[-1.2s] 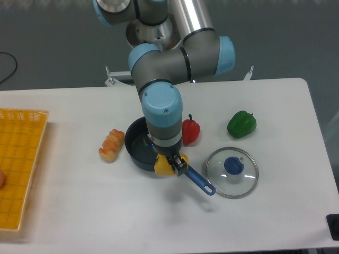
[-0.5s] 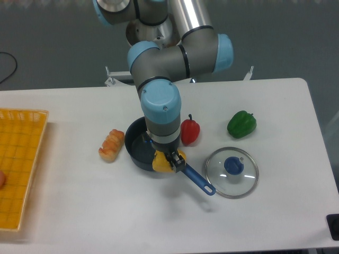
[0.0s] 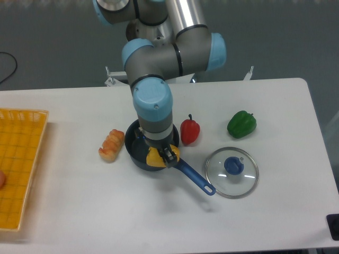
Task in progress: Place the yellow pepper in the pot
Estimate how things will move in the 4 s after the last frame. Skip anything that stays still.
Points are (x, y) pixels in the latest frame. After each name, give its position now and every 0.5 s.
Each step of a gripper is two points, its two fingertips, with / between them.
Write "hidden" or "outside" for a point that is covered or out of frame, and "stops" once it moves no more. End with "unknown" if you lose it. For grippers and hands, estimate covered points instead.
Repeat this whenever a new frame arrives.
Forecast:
yellow pepper: (162, 155) (153, 148) (150, 143) stops
gripper: (165, 159)/(156, 145) (146, 154)/(139, 140) (152, 146)/(146, 131) (152, 142)/(147, 128) (151, 145)/(145, 130) (149, 146)/(144, 131) stops

